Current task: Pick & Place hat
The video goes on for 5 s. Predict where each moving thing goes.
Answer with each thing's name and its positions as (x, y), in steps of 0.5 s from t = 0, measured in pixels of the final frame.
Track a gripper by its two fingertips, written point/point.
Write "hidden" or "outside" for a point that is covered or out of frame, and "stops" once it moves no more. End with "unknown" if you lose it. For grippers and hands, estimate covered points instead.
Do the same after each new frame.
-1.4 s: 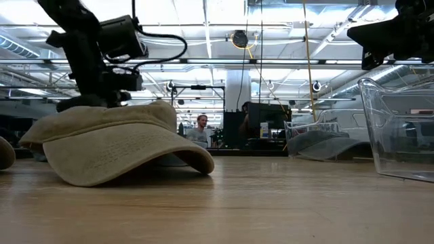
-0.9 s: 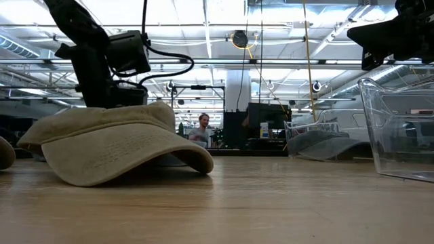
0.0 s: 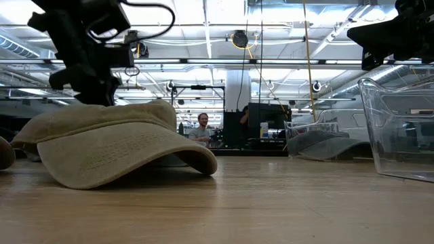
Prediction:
tan baseball cap: (115, 144) (119, 147) (124, 150) stops
gray baseball cap: (112, 137) (124, 112) (135, 88) (141, 68) (170, 37) (163, 8) (168, 11) (174, 14) (185, 18) (222, 37) (275, 60)
robot's left gripper: (119, 122)/(118, 122) (143, 71)/(143, 71) (146, 58)/(145, 58) (156, 35)/(156, 36) outside outside outside outside outside outside outside
robot's right gripper: (346, 49)/(346, 49) (346, 49)/(346, 49) (346, 49)/(346, 49) (338, 57)/(338, 57) (322, 60)/(322, 61) (275, 37)/(273, 52) (231, 28)/(225, 54) (216, 20)/(209, 45) (222, 18)/(221, 18) (244, 36)/(244, 37) (298, 61)/(298, 61)

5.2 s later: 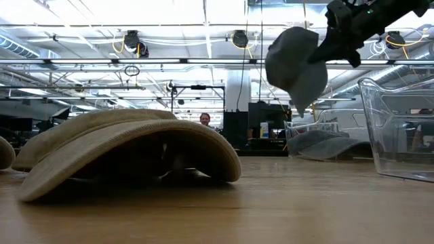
gray baseball cap: (296, 68) (306, 81) (315, 94) (313, 98) (307, 100) (302, 102) (303, 106) (307, 110) (320, 121) stops
robot's right gripper: (308, 65)/(308, 65) (318, 78)/(318, 78) (331, 89)/(331, 89) (308, 83)/(308, 83) (312, 99)/(312, 99) (312, 100)/(315, 103) (318, 103)/(325, 107) (324, 83)/(332, 86) (303, 54)/(307, 62) (316, 90)/(317, 90) (333, 99)/(333, 99)

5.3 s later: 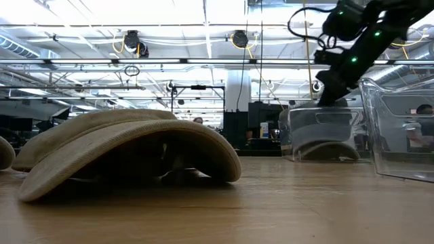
gray baseball cap: (316, 123) (310, 123) (313, 124) (317, 126) (320, 128) (309, 129) (303, 130) stops
gray baseball cap: (322, 147) (322, 147) (322, 147) (322, 148) (321, 148) (311, 149) (305, 150) (305, 150) (304, 149) stops
clear plastic bin: (326, 135) (326, 135) (326, 135) (326, 135) (325, 135) (314, 135) (308, 135) (308, 135) (306, 135) (305, 135) (303, 135)
robot's right gripper: (315, 109)/(315, 109) (297, 107)/(297, 107) (312, 122)/(312, 122) (300, 99)/(300, 99) (312, 107)/(312, 107) (288, 125)/(288, 125) (287, 114)/(287, 114) (298, 94)/(298, 94) (319, 121)/(319, 121) (314, 126)/(314, 126) (299, 100)/(299, 100)

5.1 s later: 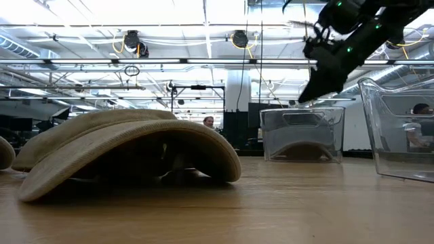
gray baseball cap: (300, 130) (299, 131) (317, 132) (324, 133) stops
gray baseball cap: (301, 148) (300, 148) (321, 147) (330, 146) stops
clear plastic bin: (302, 135) (300, 136) (322, 136) (331, 136) stops
robot's right gripper: (297, 106)/(297, 106) (307, 141)/(307, 141) (336, 129)/(336, 129) (332, 125)/(332, 125) (321, 132)/(321, 132) (313, 127)/(313, 127) (301, 92)/(301, 92) (295, 60)/(295, 60) (304, 53)/(304, 53) (301, 50)/(301, 50) (303, 59)/(303, 59)

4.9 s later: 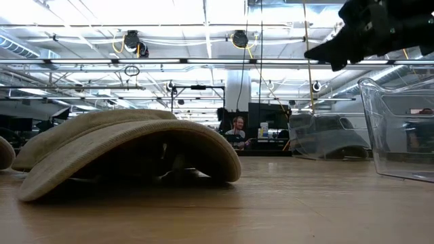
robot's left gripper: outside outside (153, 27)/(156, 20) (104, 96)/(109, 91) (63, 116)/(64, 122) (43, 143)/(42, 150) (61, 146)/(61, 153) (62, 145)/(66, 152) (64, 148)/(64, 149) stops

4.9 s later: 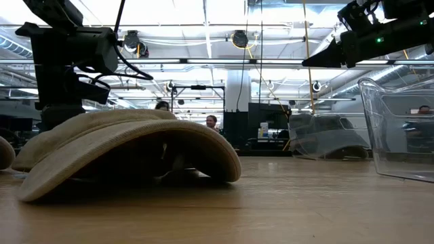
gray baseball cap: hidden hidden (126, 130) (151, 94) (168, 61) (179, 34) (189, 7) (197, 10) (199, 11) stops
robot's left gripper: (64, 148)/(64, 149) (78, 147)/(79, 148) (104, 128)/(104, 128) (151, 70)/(151, 70) (177, 35)/(177, 34) (186, 21)/(186, 20) outside outside outside outside outside
robot's right gripper: (301, 67)/(301, 67) (301, 67)/(301, 67) (301, 67)/(301, 67) (301, 67)/(301, 67) (301, 67)/(301, 67) (299, 65)/(299, 65) (281, 49)/(281, 49) (261, 35)/(260, 36) (245, 19)/(234, 41) (246, 9)/(235, 27) (242, 13)/(241, 14)

